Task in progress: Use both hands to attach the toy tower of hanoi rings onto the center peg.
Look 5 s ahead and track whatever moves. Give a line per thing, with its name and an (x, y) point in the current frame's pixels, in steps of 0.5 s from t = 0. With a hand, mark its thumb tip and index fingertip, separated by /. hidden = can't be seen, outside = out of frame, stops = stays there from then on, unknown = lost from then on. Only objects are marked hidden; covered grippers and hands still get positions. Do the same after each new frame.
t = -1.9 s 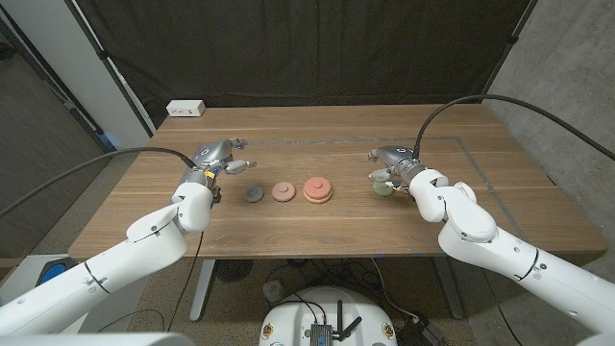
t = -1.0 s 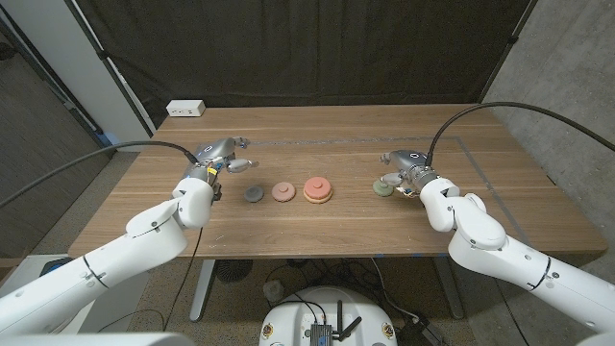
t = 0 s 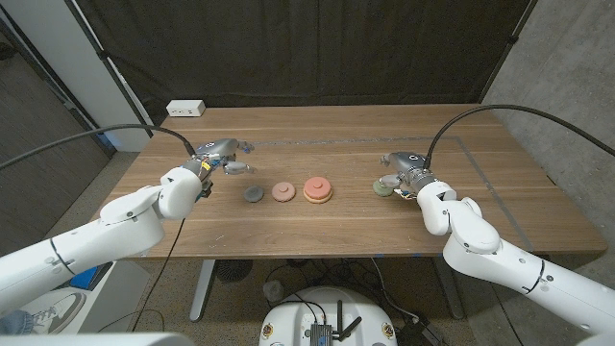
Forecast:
left robot hand: (254, 171)/(254, 148) (254, 176)/(258, 152) (258, 180)/(264, 154) (262, 184)/(269, 157) (266, 190)/(275, 161) (271, 191)/(280, 163) (274, 193)/(283, 166) (277, 196)/(286, 169) (280, 199)/(287, 173) (282, 202)/(288, 176) (282, 205)/(288, 179)

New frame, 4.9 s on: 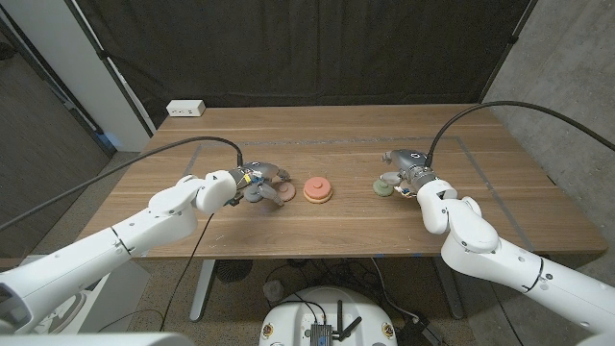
dusty pink toy ring: (283, 191) (283, 191) (283, 191) (283, 193) (283, 192) (283, 188) (282, 183) (282, 178) (284, 173) (289, 169) (296, 168)
left robot hand: (283, 205)/(288, 179) (282, 205)/(288, 180) (283, 205)/(287, 181) (282, 206)/(286, 182) (281, 204)/(285, 181) (280, 200)/(284, 178) (279, 195)/(284, 173) (279, 190)/(284, 167) (281, 186)/(287, 163) (286, 181)/(292, 158) (293, 181)/(299, 158)

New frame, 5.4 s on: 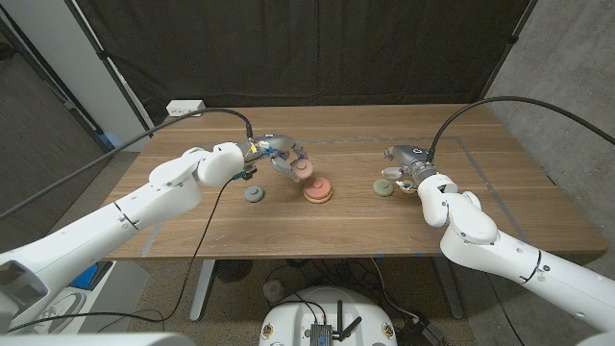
dusty pink toy ring: (302, 168) (308, 171) (312, 175) (315, 179) (317, 181) stops
left robot hand: (298, 181)/(306, 158) (304, 183)/(312, 161) (308, 186)/(316, 164) (311, 189)/(319, 168) (312, 192)/(321, 171) (313, 193)/(322, 172) stops

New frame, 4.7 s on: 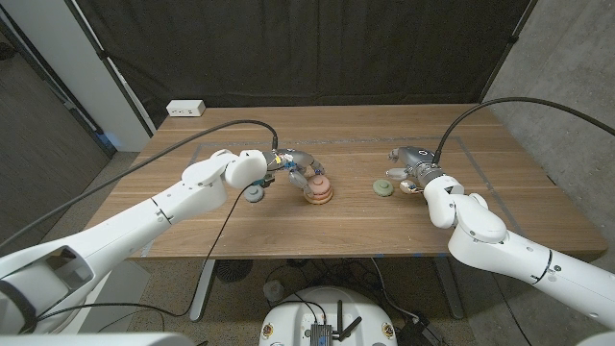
left robot hand: (313, 197)/(324, 174) (312, 198)/(323, 173) (309, 196)/(321, 170) (305, 191)/(314, 165) (299, 188)/(305, 162) (293, 185)/(296, 161) (286, 183)/(286, 160) (279, 182)/(279, 160) (271, 181)/(273, 160) (264, 181)/(267, 161) (261, 182)/(264, 161)

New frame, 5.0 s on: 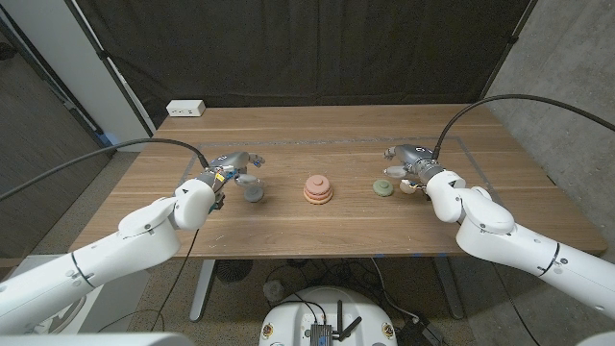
right robot hand: (383, 172)/(384, 156) (384, 175)/(385, 157) (384, 179)/(386, 158) (380, 182)/(384, 161) (378, 184)/(383, 165) (377, 186)/(382, 168) (377, 190)/(383, 171) (377, 193)/(383, 174) stops

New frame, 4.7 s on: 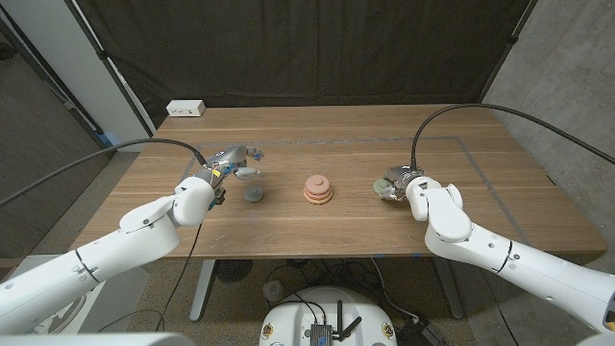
green toy ring: (383, 187) (383, 187) (382, 187) (381, 185) (379, 178) (376, 174) (372, 170) (366, 167) (359, 165) (349, 162) (339, 161)
right robot hand: (380, 196)/(384, 177) (380, 196)/(384, 177) (379, 196)/(384, 177) (377, 194)/(383, 175) (376, 188)/(381, 169) (374, 183)/(378, 164) (371, 180)/(373, 159) (366, 176)/(367, 156) (360, 174)/(360, 154) (352, 172)/(350, 151) (342, 170)/(339, 150)

